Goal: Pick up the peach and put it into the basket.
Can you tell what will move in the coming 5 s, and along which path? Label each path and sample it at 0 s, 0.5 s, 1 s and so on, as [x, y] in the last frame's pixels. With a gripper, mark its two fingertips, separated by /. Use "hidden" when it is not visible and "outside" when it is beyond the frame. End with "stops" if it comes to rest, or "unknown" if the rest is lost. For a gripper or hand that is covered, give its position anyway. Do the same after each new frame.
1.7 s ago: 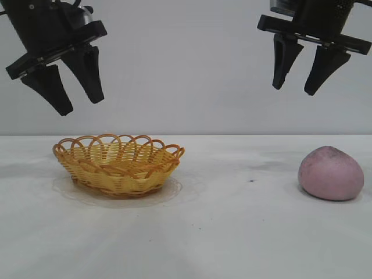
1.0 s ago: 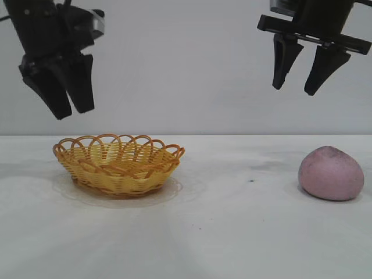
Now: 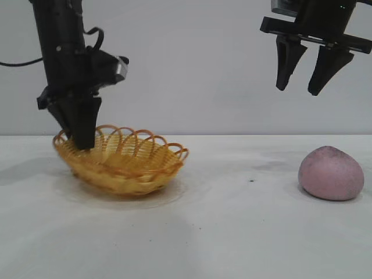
yellow wicker basket: [120, 162] [162, 126] [183, 141] [194, 161] [196, 167] stops
left gripper: [82, 149]/[88, 146] [105, 125]/[113, 117] [119, 153]/[128, 139] [119, 177]/[148, 153] [99, 173]/[150, 133] [36, 126]/[83, 111] [4, 110]/[15, 107] outside outside outside outside

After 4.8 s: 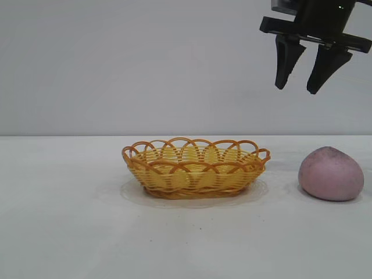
pink peach: [331, 174] [331, 174] [331, 174] [331, 174] [331, 175] [332, 175] [316, 150] [258, 105] [204, 125] [194, 159] [195, 159]
right gripper: [280, 88]/[312, 93] [290, 90]/[322, 94] [309, 93]/[342, 95] [318, 112]/[348, 113] [322, 151]/[350, 149] [317, 163]/[338, 159] [309, 138]/[319, 134] [253, 92]/[264, 88] [197, 108]/[216, 106] [184, 128]/[227, 129] [228, 92]/[268, 90]

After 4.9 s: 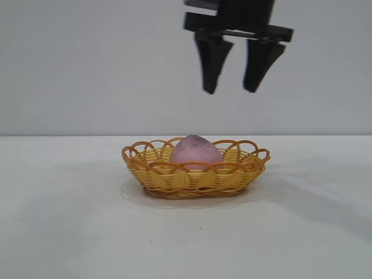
right gripper: [209, 92]/[250, 91] [324, 92]/[366, 89] [371, 88]/[371, 87] outside outside outside outside outside outside outside outside

